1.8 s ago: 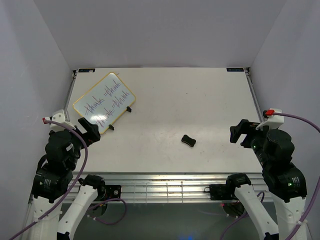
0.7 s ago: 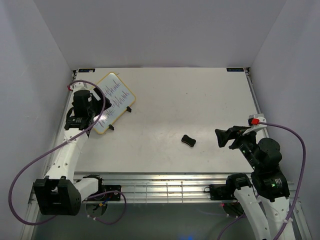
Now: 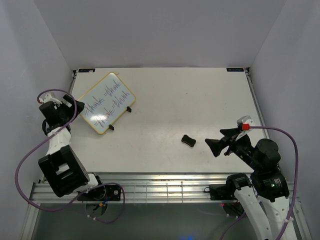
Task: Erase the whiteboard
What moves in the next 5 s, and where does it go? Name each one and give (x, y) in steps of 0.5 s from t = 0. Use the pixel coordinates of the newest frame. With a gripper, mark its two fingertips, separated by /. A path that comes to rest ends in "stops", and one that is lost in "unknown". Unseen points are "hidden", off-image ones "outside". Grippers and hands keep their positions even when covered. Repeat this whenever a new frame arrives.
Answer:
yellow-framed whiteboard: (106, 103) (106, 103) (106, 103) (106, 102) (105, 102) (107, 87) (126, 110) (141, 141) (144, 149) (147, 154) (147, 155)
robot's left gripper: (73, 113)/(82, 103) (83, 108)/(89, 102) (80, 104)/(83, 101) (82, 103)/(83, 102) (82, 101)/(82, 100) (77, 81)/(78, 81) (112, 95)/(113, 95) (122, 132)/(122, 131) (125, 136)/(126, 135) stops
robot's right gripper: (206, 138)/(219, 130) (201, 146)/(211, 134) (199, 147)/(209, 134) (198, 146)/(209, 134) (198, 144)/(209, 132) (199, 139)/(211, 129) (202, 128)/(216, 127) (189, 136)/(202, 131) (183, 141)/(192, 134) (185, 139)/(191, 135) (186, 142)/(192, 137)

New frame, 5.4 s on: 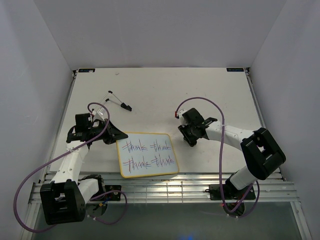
yellow-framed whiteboard: (147, 155) (147, 155) (150, 153) (153, 150) (155, 151) (155, 154) (154, 157) stops
black eraser: (190, 141) (190, 139) (173, 143) (142, 152) (140, 147) (146, 144) (143, 147) (141, 149) (137, 152) (140, 152) (154, 151)
robot's left gripper: (127, 136)/(127, 136) (127, 136)/(128, 136) (129, 133)/(129, 132) (135, 129)/(135, 129) (137, 132)/(137, 132) (138, 134)/(138, 134) (138, 137)/(138, 136) stops
robot's right gripper: (187, 140)/(191, 137) (187, 140)/(191, 137) (176, 136)/(180, 133) (128, 152)/(130, 148) (132, 145)/(135, 142) (156, 138)/(160, 136) (139, 145)/(141, 142) (139, 146)/(141, 143) (132, 152)/(134, 149) (136, 150)/(138, 147) (152, 147)/(156, 145)

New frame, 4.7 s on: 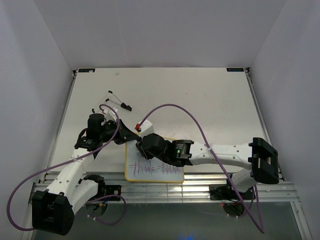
yellow-framed whiteboard: (154, 159) (155, 160) (150, 162) (151, 161) (151, 160) (152, 158) (153, 156) (152, 156) (151, 156) (151, 156) (151, 153)
black eraser: (144, 151) (162, 151) (150, 155) (138, 156) (132, 157) (148, 153) (165, 149) (171, 149) (161, 152) (164, 152) (173, 148)
robot's left gripper: (138, 136)/(138, 136) (137, 137)/(137, 137) (135, 137)/(136, 136) (134, 137)/(134, 137) (134, 136)/(135, 136) (134, 135)/(135, 135) (135, 134)/(135, 133) (135, 133)/(135, 132) stops
robot's right gripper: (142, 148)/(145, 145) (159, 149)/(162, 147) (147, 155)/(150, 152) (134, 156)/(137, 152) (126, 157)/(129, 153) (143, 152)/(146, 150) (166, 147)/(169, 146) (172, 148)/(175, 147) (158, 152)/(162, 150) (162, 152)/(166, 150) (173, 148)/(177, 147)

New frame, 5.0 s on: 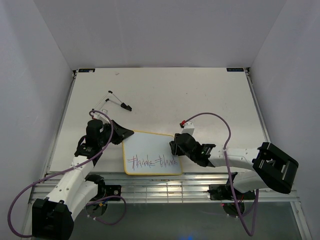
black eraser: (174, 148) (177, 147) (176, 149) (161, 150) (154, 160) (169, 160) (175, 160) (158, 159) (159, 151) (176, 147) (168, 154)
robot's right gripper: (173, 147)/(177, 147) (176, 146)/(180, 146) (174, 149)/(178, 147) (158, 150)/(161, 148) (147, 160)/(151, 158) (169, 160)/(172, 159) (176, 158)/(180, 158) (156, 158)/(159, 156) (157, 150)/(160, 148) (175, 145)/(178, 144) (167, 152)/(170, 150)

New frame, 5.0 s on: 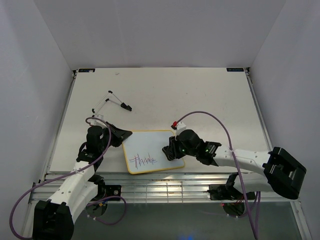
black eraser: (168, 154) (134, 160) (142, 158) (166, 153) (151, 158) (128, 162) (140, 161) (155, 157) (147, 163) (132, 168) (149, 159)
robot's right gripper: (166, 152)/(169, 151) (132, 160)/(135, 157) (141, 157)/(144, 154) (165, 151)/(168, 149) (144, 160)/(148, 158) (125, 163)/(128, 160) (136, 160)/(140, 157) (157, 154)/(161, 153) (142, 163)/(145, 160) (127, 168)/(130, 165) (152, 156)/(155, 155)

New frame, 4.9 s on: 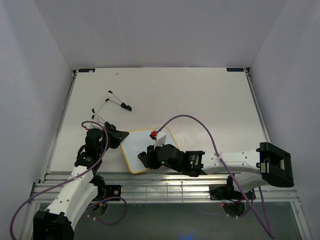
yellow-framed whiteboard: (150, 150) (150, 149) (150, 149) (150, 149) (150, 149) (148, 143) (145, 130) (137, 107) (124, 96) (115, 95) (113, 97)
black eraser: (145, 160) (174, 153) (143, 155) (141, 149) (169, 144) (191, 142) (200, 140) (204, 140) stops
robot's left gripper: (127, 134)/(127, 133) (127, 133)/(128, 132) (127, 133)/(128, 132) (127, 133)/(127, 133) (127, 132)/(128, 132) (130, 126)/(131, 126) (129, 109)/(129, 109) (122, 89)/(122, 89) (112, 80)/(113, 80) (101, 80)/(102, 80) (101, 81)/(102, 81)
robot's right gripper: (144, 159)/(147, 156) (172, 151)/(176, 150) (144, 154)/(147, 152) (130, 152)/(134, 150) (168, 144)/(172, 143) (195, 139)/(199, 139) (191, 139)/(203, 138) (192, 139)/(206, 136) (190, 139)/(203, 137) (193, 135)/(207, 133) (191, 138)/(204, 135)

